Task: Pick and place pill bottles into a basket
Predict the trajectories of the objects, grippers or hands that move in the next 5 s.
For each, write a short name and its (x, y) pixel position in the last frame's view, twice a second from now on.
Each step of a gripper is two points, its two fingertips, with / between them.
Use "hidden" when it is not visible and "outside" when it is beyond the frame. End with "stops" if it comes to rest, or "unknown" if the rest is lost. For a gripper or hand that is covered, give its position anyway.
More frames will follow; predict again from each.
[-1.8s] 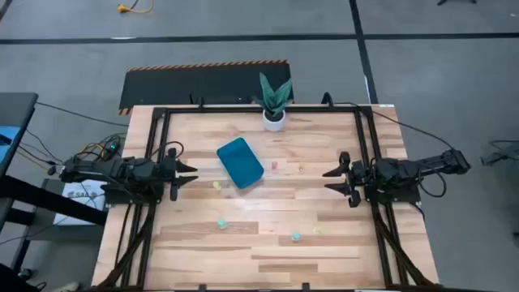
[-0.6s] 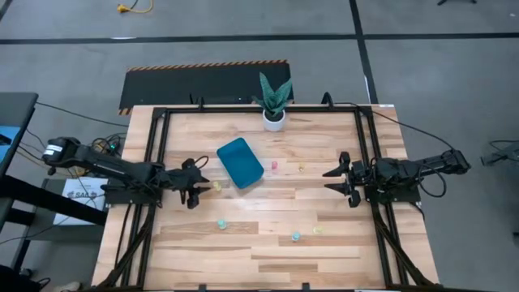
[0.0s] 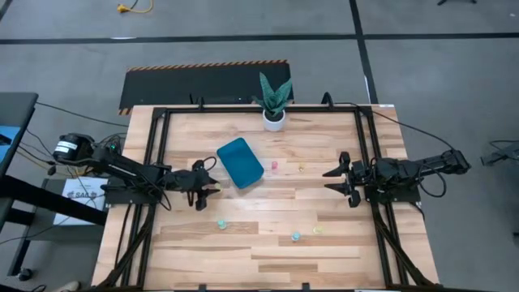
yellow pill bottle: (217, 186) (223, 180) (228, 156) (235, 155) stops
green pill bottle: (221, 224) (221, 224) (221, 224) (221, 224) (221, 224) (221, 224) (221, 224) (222, 224) (222, 224) (225, 216) (231, 178)
robot's left gripper: (220, 183)/(221, 190) (225, 180)/(225, 184) (229, 149)/(230, 153) (236, 153)/(238, 158) (239, 150)/(241, 157) (218, 170)/(218, 178) (208, 212)/(208, 220) (219, 220)/(218, 228) (225, 217)/(224, 225) (230, 208)/(230, 213) (234, 166)/(235, 171)

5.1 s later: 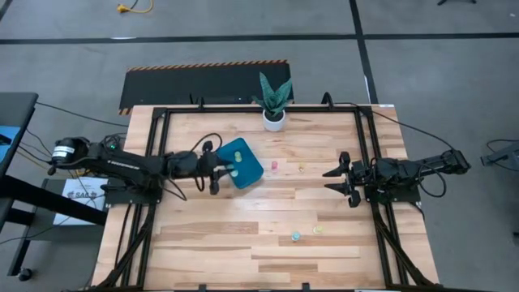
green pill bottle: (232, 170) (242, 174) (242, 176) stops
robot's left gripper: (234, 164)/(235, 168) (246, 168)/(246, 172) (245, 168)/(246, 173) (244, 170)/(245, 176) (221, 170)/(220, 179) (199, 180)/(196, 189) (201, 181)/(198, 189) stops
robot's right gripper: (324, 185)/(322, 176) (324, 185)/(322, 176) (324, 185)/(322, 176) (324, 185)/(322, 176) (324, 185)/(322, 176) (324, 185)/(322, 176) (324, 185)/(323, 175) (324, 170)/(325, 161) (317, 162)/(319, 157) (311, 170)/(315, 161) (303, 168)/(308, 159)

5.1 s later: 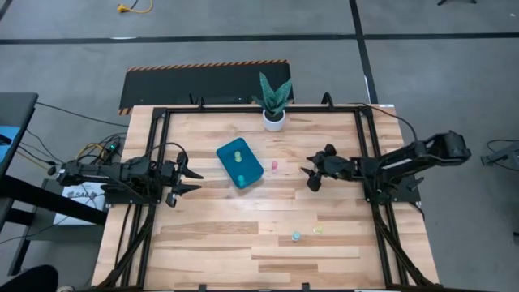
orange pill bottle: (301, 167) (300, 167) (288, 167) (267, 168) (250, 169) (248, 173) stops
robot's right gripper: (301, 168)/(306, 159) (296, 166)/(298, 161) (285, 159)/(287, 154) (260, 161)/(261, 156) (246, 169)/(246, 164) (244, 172)/(244, 167) (244, 170)/(245, 165) (242, 170)/(242, 165) (245, 169)/(245, 162) (244, 170)/(243, 157) (272, 168)/(273, 158)

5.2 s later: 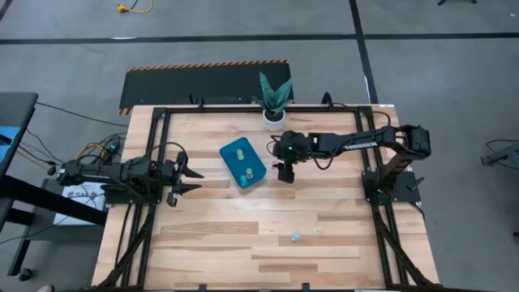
pink pill bottle: (274, 165) (274, 165) (274, 165) (272, 163) (261, 157) (252, 154) (249, 159) (250, 162) stops
robot's right gripper: (273, 166)/(274, 156) (273, 170)/(274, 161) (272, 167)/(272, 163) (271, 163)/(271, 158) (255, 157)/(254, 152) (248, 157)/(247, 152) (247, 159)/(246, 155) (247, 160)/(247, 155) (245, 160)/(244, 150) (277, 192)/(277, 183) (290, 228)/(291, 219)

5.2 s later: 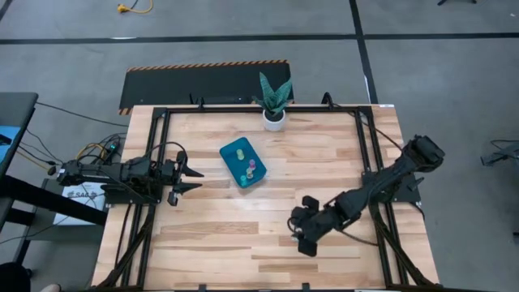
blue pill bottle: (296, 237) (295, 237) (291, 231) (275, 202) (263, 178) (258, 169) (258, 172) stops
robot's right gripper: (292, 235)/(293, 224) (295, 242)/(296, 229) (295, 238)/(295, 233) (273, 203)/(272, 199) (259, 162)/(259, 157) (259, 175)/(258, 170) (260, 177)/(260, 167) (298, 206)/(300, 196) (313, 226)/(316, 215) (315, 229)/(320, 219) (316, 233)/(320, 223)

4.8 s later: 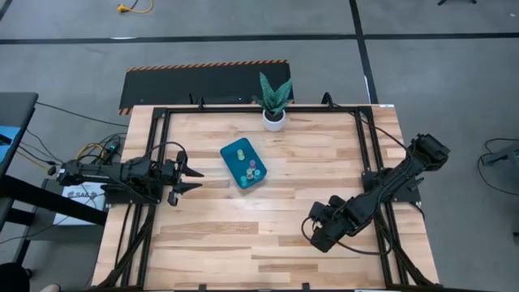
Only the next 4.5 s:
yellow pill bottle: hidden hidden (302, 216) (275, 179) (242, 160) (238, 163) (241, 165) hidden hidden (242, 167)
robot's right gripper: (315, 230)/(320, 220) (317, 235)/(321, 226) (312, 228)/(314, 223) (274, 183)/(274, 179) (247, 162)/(246, 158) (241, 164)/(241, 160) (243, 164)/(242, 160) (243, 166)/(242, 160) (252, 174)/(249, 167) (304, 180)/(299, 173)

